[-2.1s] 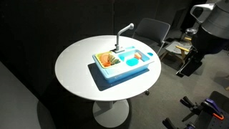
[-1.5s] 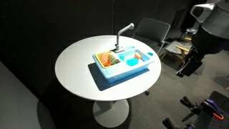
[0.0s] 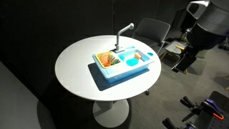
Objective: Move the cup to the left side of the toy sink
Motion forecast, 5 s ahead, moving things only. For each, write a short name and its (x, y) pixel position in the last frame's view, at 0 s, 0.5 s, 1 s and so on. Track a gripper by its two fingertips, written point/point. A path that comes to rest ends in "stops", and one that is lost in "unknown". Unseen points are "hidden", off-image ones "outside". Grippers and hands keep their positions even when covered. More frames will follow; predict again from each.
gripper: (182, 57)/(175, 70) (173, 47)/(166, 59) (169, 42)/(161, 51) (169, 38)/(160, 43) (172, 38)/(163, 40) (179, 44)/(168, 45) (183, 48)/(172, 48) (182, 47)/(170, 47) (178, 42)/(167, 43) (174, 40)/(163, 42) (171, 42)/(162, 44)

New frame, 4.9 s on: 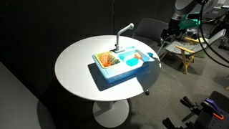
gripper: (172, 42)/(162, 43) (167, 41)/(159, 44) (159, 44)/(152, 46) (156, 47)/(149, 50) (156, 50)/(150, 52) (158, 50)/(151, 52) (159, 50)/(152, 51) (158, 52)/(151, 53) (157, 53)/(151, 55) (154, 55)/(151, 56) (152, 55)/(152, 55)

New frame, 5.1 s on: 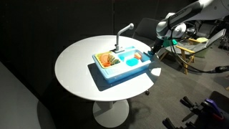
small blue cup: (150, 54) (149, 53) (148, 48) (149, 43) (149, 47) (146, 54) (138, 64) (131, 69) (124, 62) (120, 60) (118, 67)
gripper: (152, 55)/(152, 55) (151, 53)/(151, 54) (150, 49)/(149, 49) (152, 42)/(151, 42) (152, 47)/(151, 47) (148, 53)/(148, 53) (140, 62)/(140, 62) (132, 68)/(132, 69) (125, 60)/(125, 60) (123, 56)/(122, 57) (120, 65)/(120, 65)

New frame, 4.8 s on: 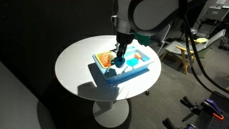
small blue cup: (119, 62) (116, 74) (115, 77) (113, 79) (113, 80) (110, 81) (106, 81) (98, 80) (94, 80) (94, 81) (94, 84)
gripper: (121, 60)/(121, 61) (119, 71)/(118, 72) (118, 72)/(118, 73) (116, 76)/(115, 77) (116, 76)/(115, 77) (116, 77)/(115, 77) (108, 78)/(108, 78) (101, 77)/(101, 78) (99, 77)/(98, 77) (97, 77)/(97, 77) (98, 81)/(97, 81)

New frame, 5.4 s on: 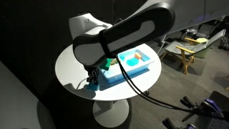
gripper: (97, 82)/(97, 83) (95, 82)/(95, 83) (95, 84)/(95, 85) (95, 83)/(95, 84) (96, 82)/(96, 83) (96, 80)/(96, 86) (96, 76)/(95, 87) (94, 75)/(94, 86) (91, 72)/(90, 83) (91, 69)/(88, 81) (91, 67)/(87, 79)

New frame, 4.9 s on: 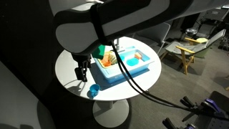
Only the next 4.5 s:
gripper: (91, 67)/(87, 80) (93, 65)/(87, 78) (98, 64)/(91, 77) (106, 61)/(98, 73) (115, 62)/(106, 73) (128, 65)/(118, 76) (143, 66)/(134, 76) (151, 69)/(141, 77) (161, 71)/(150, 78) (170, 65)/(157, 72)

